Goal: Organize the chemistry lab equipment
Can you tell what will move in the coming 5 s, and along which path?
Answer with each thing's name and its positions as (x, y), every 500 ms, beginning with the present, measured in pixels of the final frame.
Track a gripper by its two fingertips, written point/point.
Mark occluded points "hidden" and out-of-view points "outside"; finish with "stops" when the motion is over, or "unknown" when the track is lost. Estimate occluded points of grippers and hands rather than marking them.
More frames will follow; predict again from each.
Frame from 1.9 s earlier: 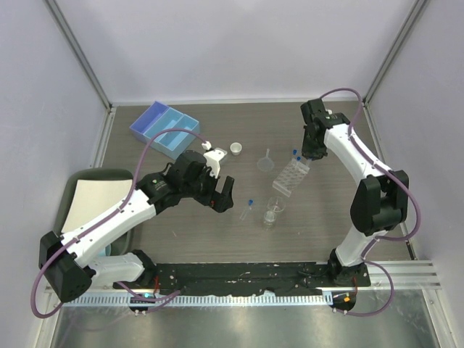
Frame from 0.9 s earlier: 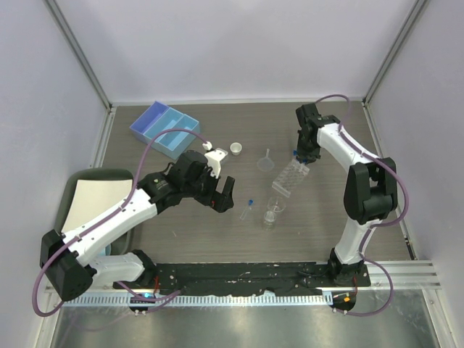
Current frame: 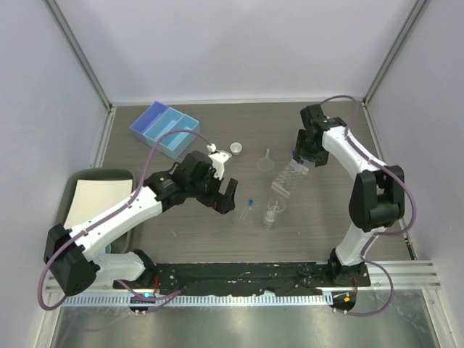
blue-capped test tube: (246, 210) (246, 210) (246, 210) (246, 210) hidden hidden (241, 203) (245, 223) (244, 219) stops
robot's left gripper: (213, 194)/(234, 207) (217, 202)/(239, 212) (223, 200)/(246, 208) (227, 202)/(249, 210) (225, 208)/(244, 215) (234, 209)/(236, 210) (234, 207)/(237, 208) (238, 227)/(239, 229) (238, 224)/(238, 225) stops
robot's right gripper: (300, 162)/(316, 165) (308, 152)/(326, 156) (305, 164)/(322, 167) (302, 165)/(319, 168) (299, 165)/(316, 168) (299, 166)/(315, 168) (291, 169)/(306, 171) (267, 186)/(276, 186) (250, 213)/(255, 210) (247, 216)/(251, 214) (246, 215)/(248, 214)

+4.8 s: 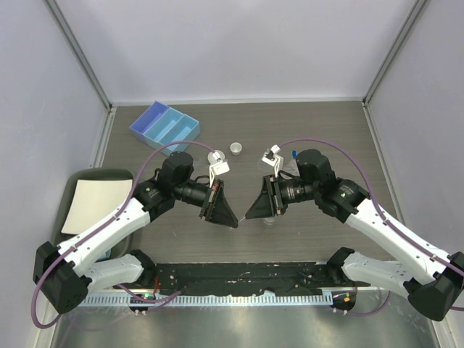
robot's left gripper: (237, 223)/(238, 224) (238, 220)/(238, 226) (226, 209)/(240, 218) (204, 199)/(226, 206) stops
robot's right gripper: (246, 216)/(249, 214) (246, 213)/(247, 213) (250, 193)/(252, 192) (300, 167)/(303, 168) (314, 167)/(317, 168) (313, 163)/(315, 164) (308, 161)/(310, 162) (308, 161)/(310, 162) (309, 162)/(311, 163) (310, 173)/(312, 174) (308, 174)/(312, 175)

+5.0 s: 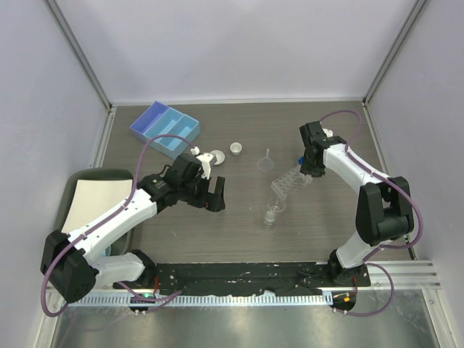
clear test tube rack: (291, 182) (291, 182) (291, 182) (291, 182) (292, 182) (304, 179) (316, 177) (327, 174) (338, 172) hidden hidden
blue-capped test tube: hidden (307, 176) hidden hidden hidden hidden hidden hidden hidden hidden (359, 170)
blue-capped test tube: (300, 165) hidden hidden hidden hidden hidden hidden hidden hidden hidden (357, 157)
blue-capped test tube: (299, 168) hidden hidden hidden hidden hidden hidden hidden hidden hidden (354, 159)
blue-capped test tube: hidden (301, 173) hidden hidden hidden hidden hidden hidden hidden hidden (353, 165)
robot's left gripper: (201, 199)/(224, 205) (202, 199)/(224, 206) (202, 200)/(224, 206) (202, 200)/(224, 207) (202, 200)/(224, 207) (202, 200)/(224, 207) (202, 200)/(224, 207) (201, 200)/(224, 207) (193, 180)/(217, 181) (170, 139)/(193, 132) (154, 128)/(177, 121)
robot's right gripper: (307, 174)/(313, 176) (302, 168)/(313, 170) (274, 173)/(284, 173) (262, 184)/(269, 183) (264, 191)/(264, 191) (281, 187)/(281, 187) (308, 180)/(308, 180) (319, 174)/(319, 174) (286, 141)/(300, 142) (273, 137)/(289, 138) (270, 150)/(285, 151)

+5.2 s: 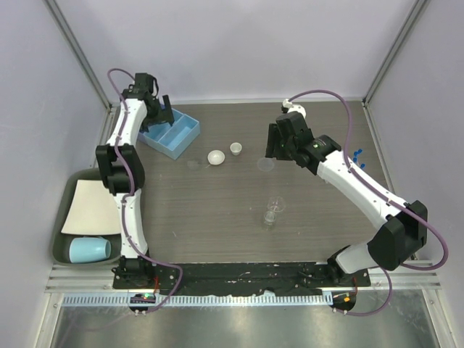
blue three-compartment organizer: (165, 130) (163, 130) (157, 131) (150, 132) (153, 120) (173, 156) (191, 190) (190, 202) (202, 211) (218, 219) (227, 222)
robot's left gripper: (150, 130)/(172, 124) (155, 138)/(175, 133) (162, 140)/(167, 139) (161, 142)/(162, 141) (165, 131)/(166, 131) (197, 174)/(198, 174) (196, 207)/(197, 207) (198, 216)/(199, 216) (212, 232)/(213, 232) (226, 238)/(227, 238) (231, 239)/(232, 239)
robot's right gripper: (268, 150)/(283, 151) (266, 152)/(281, 153) (265, 155)/(279, 155) (266, 155)/(278, 155) (266, 155)/(278, 155) (276, 155)/(289, 156) (282, 168)/(296, 168) (278, 171)/(291, 171) (274, 171)/(287, 170) (282, 190)/(294, 189) (282, 203)/(294, 202)

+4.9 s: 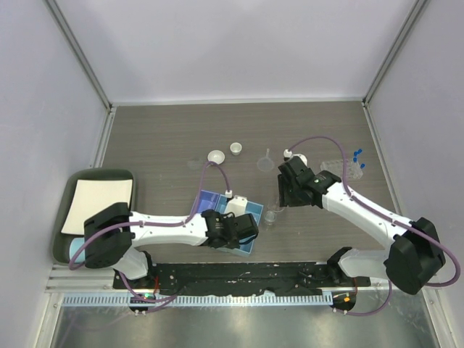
blue three-compartment organizer: (226, 222) (235, 220) (244, 218) (261, 214) (267, 212) stops
clear glass beaker: (276, 205) (279, 199) (282, 193) (286, 178) (289, 172) (291, 170) (278, 175) (262, 183) (248, 192) (243, 206) (242, 210)
small glass flask: (269, 218) (276, 220) (283, 221) (299, 226) (304, 227) stops
robot's left gripper: (231, 239)/(232, 239) (234, 239)/(235, 239) (247, 236)/(248, 236) (266, 230)/(267, 230) (264, 224)/(276, 231) (263, 209)/(277, 218) (242, 186)/(258, 195) (177, 174)/(201, 176) (156, 183)/(182, 179) (159, 183)/(184, 179) (160, 184)/(185, 179)
robot's right gripper: (282, 203)/(294, 202) (283, 204)/(284, 204) (291, 191)/(292, 191) (294, 170)/(295, 170) (295, 170)/(296, 170) (297, 165)/(298, 165) (290, 163)/(290, 163) (264, 172)/(265, 171) (253, 188)/(254, 187) (250, 201)/(250, 201) (245, 207)/(249, 205)

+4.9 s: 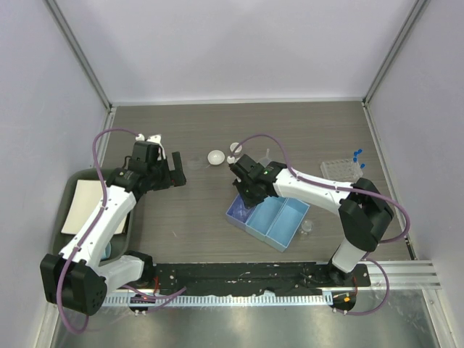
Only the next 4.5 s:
blue three-compartment organizer: (268, 214) (268, 214) (268, 214) (268, 214) (268, 214) (266, 213) (261, 209) stops
clear glass beaker: (242, 210) (241, 211) (241, 211) (241, 211) (241, 211) (239, 210) (233, 207) stops
robot's right gripper: (247, 206)/(248, 205) (243, 200)/(257, 193) (278, 210)/(298, 205) (294, 226)/(315, 225) (300, 229)/(322, 230) (297, 231)/(320, 233) (293, 228)/(315, 230) (296, 228)/(315, 231) (299, 230)/(313, 232) (301, 218)/(316, 220)

